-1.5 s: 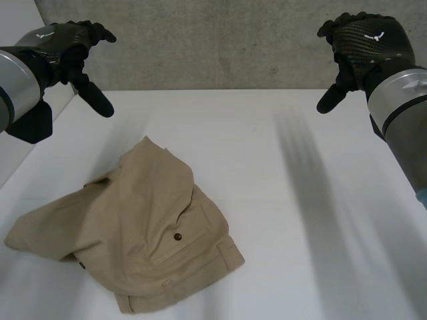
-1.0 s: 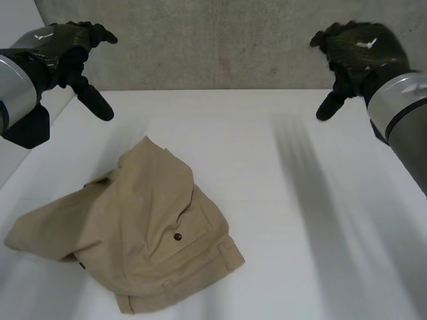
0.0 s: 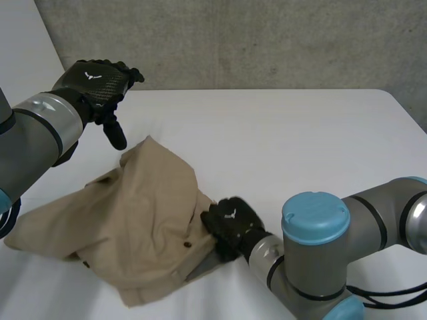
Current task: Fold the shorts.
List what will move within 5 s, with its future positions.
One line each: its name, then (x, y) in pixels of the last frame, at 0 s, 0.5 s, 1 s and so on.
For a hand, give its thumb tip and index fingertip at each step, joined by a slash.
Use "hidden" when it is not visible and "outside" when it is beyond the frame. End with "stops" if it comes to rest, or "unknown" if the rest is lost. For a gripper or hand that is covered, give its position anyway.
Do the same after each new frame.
khaki shorts: (136, 227) (183, 207) (231, 187) (231, 187) (239, 171) (238, 158) (237, 116) (230, 119) (224, 146) (225, 156) (224, 155)
left robot hand: (121, 146)/(142, 80) (132, 165)/(153, 104) (142, 183)/(165, 127) (149, 263)/(169, 216) (155, 234)/(169, 192) (141, 185)/(147, 159) (98, 88)/(97, 70) (113, 57)/(108, 20) (153, 107)/(155, 50) (177, 195)/(188, 148) (189, 221)/(200, 186)
right robot hand: (223, 257)/(206, 225) (272, 211)/(258, 169) (321, 165)/(309, 113) (300, 285)/(273, 233) (260, 231)/(243, 183) (259, 183)/(252, 159) (313, 95)/(305, 67) (311, 73)/(302, 30) (302, 124)/(284, 70) (323, 186)/(299, 146) (316, 191)/(299, 166)

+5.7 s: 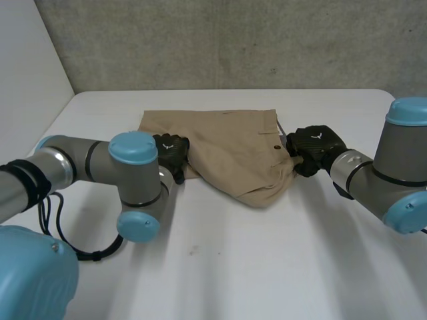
khaki shorts: (221, 151) (218, 157) (205, 175) (201, 177) (200, 181) (208, 185) (215, 190) (220, 198) (222, 197) (221, 188) (226, 109)
left robot hand: (180, 181)/(185, 157) (159, 171)/(165, 156) (124, 185)/(131, 164) (116, 210)/(128, 159) (130, 244)/(141, 211) (128, 241)/(137, 216) (125, 238)/(132, 221) (128, 244)/(135, 227) (127, 234)/(134, 218) (121, 212)/(129, 199) outside
right robot hand: (298, 170)/(292, 154) (300, 177)/(293, 161) (301, 192)/(293, 176) (297, 195)/(288, 176) (300, 191)/(293, 173) (312, 209)/(296, 187) (324, 226)/(300, 201) (323, 245)/(294, 210) (324, 236)/(298, 202) (328, 209)/(310, 184) outside

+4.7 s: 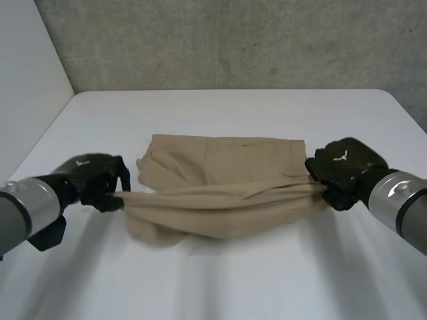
khaki shorts: (220, 184) (230, 60) (205, 120) (218, 172) (210, 225) (210, 225) (210, 224) (210, 222) (210, 219) (210, 217) (213, 207)
left robot hand: (119, 203)/(127, 191) outside (113, 122)/(119, 109) (115, 221)/(127, 205) (107, 254)/(148, 191) (135, 204)/(155, 173) (150, 193)/(159, 179) (146, 242)/(159, 220) (143, 291)/(159, 261) (151, 319)/(167, 287) (153, 277)/(163, 250)
right robot hand: (330, 198)/(314, 177) outside (288, 134)/(275, 111) (305, 215)/(285, 190) (324, 267)/(292, 237) (322, 264)/(293, 235) (318, 257)/(292, 229) (310, 242)/(289, 219) (301, 227)/(286, 209) (296, 216)/(285, 200) (298, 205)/(290, 189)

